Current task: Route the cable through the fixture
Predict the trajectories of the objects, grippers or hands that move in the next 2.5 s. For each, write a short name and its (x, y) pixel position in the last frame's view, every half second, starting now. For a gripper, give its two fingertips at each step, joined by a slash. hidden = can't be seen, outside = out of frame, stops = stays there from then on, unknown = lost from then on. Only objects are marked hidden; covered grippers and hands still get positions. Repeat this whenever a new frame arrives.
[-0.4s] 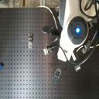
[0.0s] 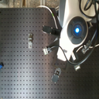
white cable: (64, 41) (61, 38) (58, 36) (58, 35) (58, 35) (58, 35)
robot's right gripper: (64, 41)/(64, 40) (61, 37)/(62, 36) (58, 33)/(59, 32) (56, 33)/(57, 32) (55, 33)/(56, 32) (55, 32)/(56, 32)

